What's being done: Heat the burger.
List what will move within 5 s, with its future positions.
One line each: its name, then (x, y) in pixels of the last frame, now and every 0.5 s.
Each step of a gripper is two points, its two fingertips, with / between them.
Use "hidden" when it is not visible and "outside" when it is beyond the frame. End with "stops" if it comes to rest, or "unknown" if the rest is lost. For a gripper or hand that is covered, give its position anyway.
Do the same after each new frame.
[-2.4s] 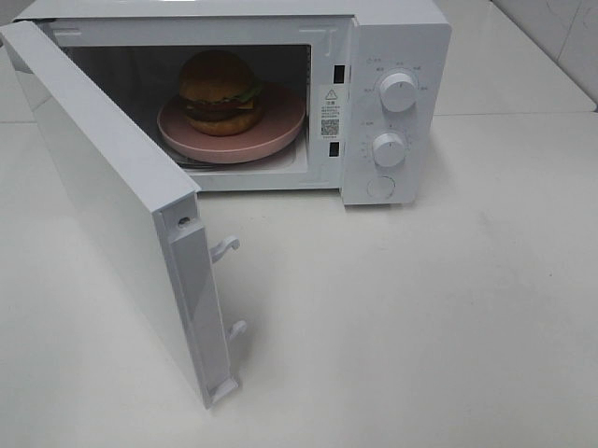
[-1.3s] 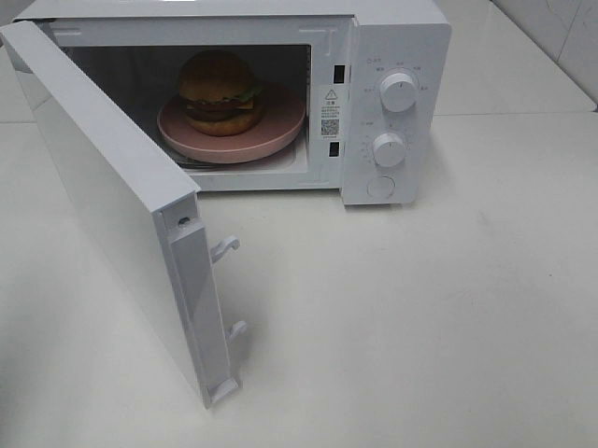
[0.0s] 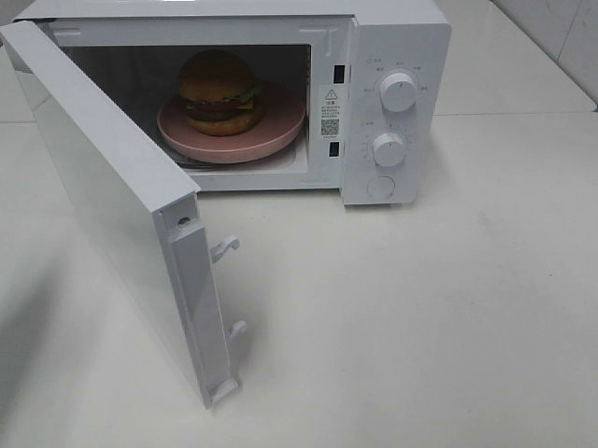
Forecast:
white microwave door: (123, 203) (123, 203) (123, 203) (148, 187) (172, 168) (186, 141) (189, 123) (190, 116) stops
left gripper: outside (8, 212)/(14, 224) (52, 175)/(58, 185) (82, 164)/(88, 174) (117, 155)/(123, 165) (174, 145)/(178, 155) (225, 126)/(229, 135) (280, 122)/(284, 132) (314, 116)/(318, 124) (287, 154)/(291, 163) (260, 191)/(263, 203)

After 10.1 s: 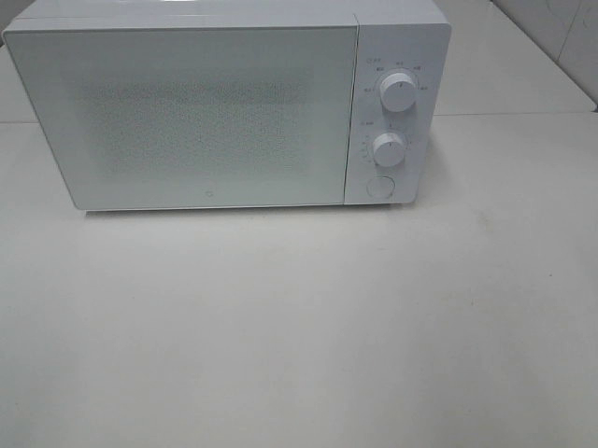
right gripper: outside outside outside (582, 86)/(596, 86) (513, 108)/(574, 108) (452, 150)/(523, 150) (417, 157)/(489, 157) (390, 155)/(460, 153) (362, 152)/(432, 150) (353, 147)/(422, 146) (353, 147)/(421, 146)

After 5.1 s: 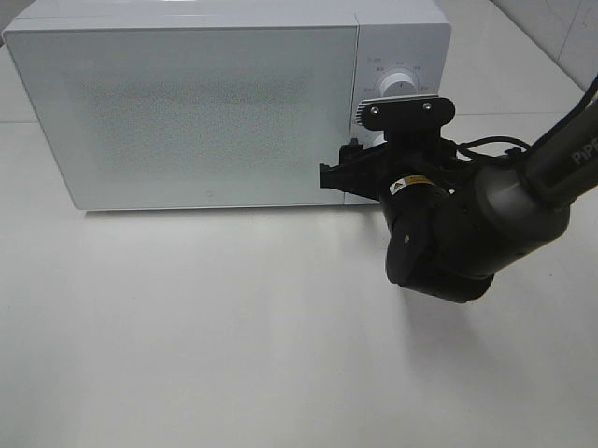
right gripper: (353, 147)/(421, 147) (370, 149)/(406, 148) (375, 143)/(403, 156) (379, 136)/(399, 163) (388, 134)/(389, 166) (389, 133)/(388, 166) (389, 133)/(388, 166) (387, 133)/(387, 166) (363, 126)/(368, 183) (342, 125)/(366, 183) (331, 164)/(357, 133)

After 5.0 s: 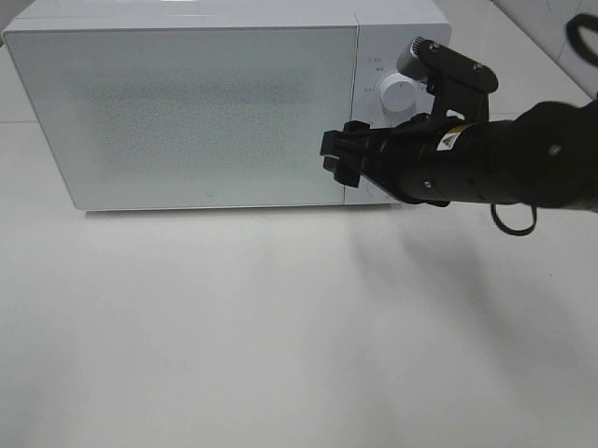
right gripper: (331, 164)/(357, 133) (398, 193)/(416, 170) (475, 226)/(478, 207) outside outside outside outside outside outside outside (593, 133)/(596, 133)

